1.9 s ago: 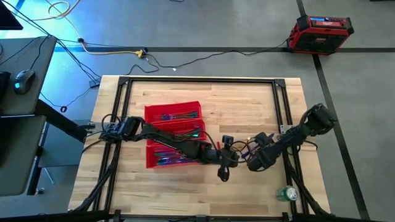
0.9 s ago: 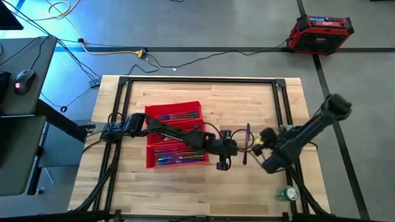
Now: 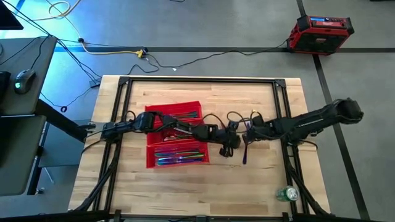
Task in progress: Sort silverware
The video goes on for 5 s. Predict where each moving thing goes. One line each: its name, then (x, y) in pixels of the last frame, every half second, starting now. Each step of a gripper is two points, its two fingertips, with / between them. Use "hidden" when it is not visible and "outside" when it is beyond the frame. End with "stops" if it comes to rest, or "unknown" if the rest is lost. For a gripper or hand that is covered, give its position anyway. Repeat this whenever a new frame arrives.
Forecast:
iridescent purple knife: (246, 144) (243, 146) (243, 146) (243, 146) (242, 147) (241, 147) (241, 147) (241, 148) (241, 148) (240, 149) (238, 151)
robot's left gripper: (240, 140)/(240, 140) (239, 140)/(239, 140) (238, 141)/(238, 141) (238, 142)/(238, 142) (237, 143)/(237, 143) (237, 143)/(237, 143) (232, 142)/(232, 142) (232, 141)/(232, 141) (233, 141)/(233, 141) (228, 140)/(228, 140) (233, 139)/(233, 139)
robot's right gripper: (249, 133)/(253, 132) (241, 137)/(245, 136) (242, 141)/(246, 139) (243, 138)/(246, 137) (239, 140)/(243, 139) (235, 140)/(239, 139) (236, 141)/(240, 140) (236, 143)/(239, 142) (235, 144)/(238, 143) stops

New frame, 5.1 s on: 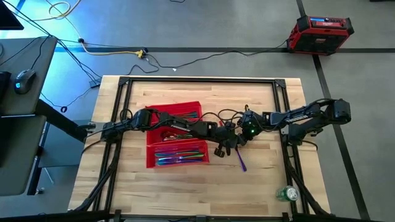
iridescent purple knife: (238, 151) (235, 149) (236, 149) (236, 149) (232, 148) (227, 147) (224, 145) stops
robot's left gripper: (234, 139)/(234, 139) (225, 140)/(225, 140) (230, 141)/(230, 141) (228, 139)/(228, 139) (224, 137)/(224, 137) (225, 137)/(225, 137) (227, 138)/(227, 138) (224, 135)/(224, 135) (225, 138)/(225, 138) (224, 136)/(224, 136) (222, 140)/(222, 140)
robot's right gripper: (233, 145)/(235, 143) (232, 143)/(235, 141) (231, 143)/(234, 141) (232, 143)/(234, 141) (234, 146)/(235, 143) (232, 144)/(234, 142) (229, 143)/(231, 141) (238, 136)/(241, 135) (232, 132)/(236, 131) (235, 137)/(238, 136) (232, 134)/(235, 133)

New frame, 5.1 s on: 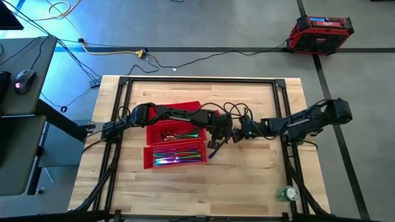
iridescent purple knife: (223, 142) (223, 142) (221, 144) (227, 145) (233, 147) (238, 148) (241, 148) (241, 147) (239, 146) (236, 147) (235, 147)
robot's left gripper: (223, 141)/(223, 141) (224, 141)/(224, 141) (216, 146)/(216, 146) (225, 150)/(225, 150) (229, 146)/(229, 146) (234, 144)/(234, 144) (236, 141)/(236, 141) (236, 140)/(236, 140) (226, 137)/(226, 137) (229, 140)/(229, 140) (233, 142)/(233, 142)
robot's right gripper: (231, 133)/(235, 132) (230, 130)/(234, 129) (231, 133)/(233, 130) (232, 130)/(235, 127) (234, 133)/(237, 131) (236, 139)/(239, 138) stops

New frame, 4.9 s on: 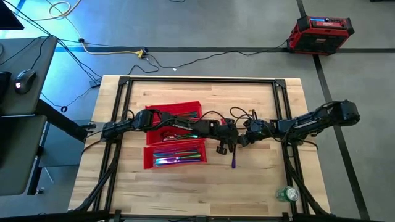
iridescent purple knife: (235, 147) (236, 147) (237, 148) (238, 148) (239, 148) (239, 148) (240, 148) (243, 146) (231, 137) (216, 135) (196, 144)
robot's left gripper: (232, 142)/(232, 142) (231, 141)/(231, 141) (232, 143)/(232, 143) (234, 142)/(234, 142) (231, 140)/(231, 140) (233, 142)/(233, 142) (234, 142)/(234, 142) (235, 137)/(235, 137) (225, 124)/(225, 124) (180, 118)/(180, 118) (155, 135)/(155, 135)
robot's right gripper: (235, 141)/(237, 140) (235, 139)/(238, 138) (236, 138)/(239, 138) (235, 138)/(238, 138) (237, 140)/(240, 139) (236, 139)/(239, 139) (236, 139)/(238, 138) (238, 138)/(238, 138) (229, 133)/(229, 133) (217, 128)/(217, 128) (192, 144)/(192, 144)

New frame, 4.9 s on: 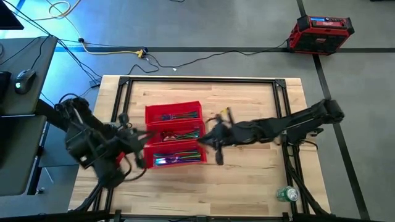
iridescent purple knife: (201, 142) (179, 153) (177, 154) (180, 153) (183, 152) (181, 152) (177, 152) (175, 152) (177, 151) (179, 150) (181, 150)
red bin of knives: (175, 155) (175, 155) (177, 153) (181, 151) (184, 149) (181, 150) (176, 151) (173, 152) (175, 151) (178, 150) (179, 149)
robot's left gripper: (157, 130)/(157, 130) (147, 153)/(147, 153) (145, 158)/(145, 158) (144, 159)/(144, 159) (139, 160)/(139, 160) (127, 151)/(127, 151) (133, 149)/(133, 149) (133, 154)/(133, 154) (142, 155)/(142, 155) (147, 151)/(147, 151) (139, 168)/(139, 168)
robot's right gripper: (198, 139)/(198, 139) (176, 149)/(176, 149) (172, 153)/(172, 153) (166, 150)/(165, 145) (205, 154)/(203, 147) (230, 154)/(230, 149) (212, 154)/(213, 149) (211, 149)/(213, 144) (221, 154)/(222, 149) (219, 155)/(221, 150) (230, 152)/(232, 146)

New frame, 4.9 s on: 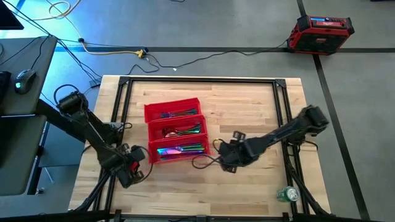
robot's left gripper: (139, 163)/(139, 163) (142, 155)/(142, 155) (141, 129)/(141, 129) (142, 122)/(142, 122) (148, 137)/(148, 137) (152, 143)/(152, 143) (156, 141)/(156, 141) (158, 136)/(158, 136) stops
robot's right gripper: (226, 153)/(228, 147) (249, 143)/(251, 138) (248, 142)/(249, 138) (241, 128)/(241, 125) (241, 125)/(241, 121) (241, 126)/(241, 122) (241, 130)/(241, 125) (242, 132)/(242, 128) (246, 137)/(245, 132) (253, 132)/(251, 127) (249, 130)/(249, 124)

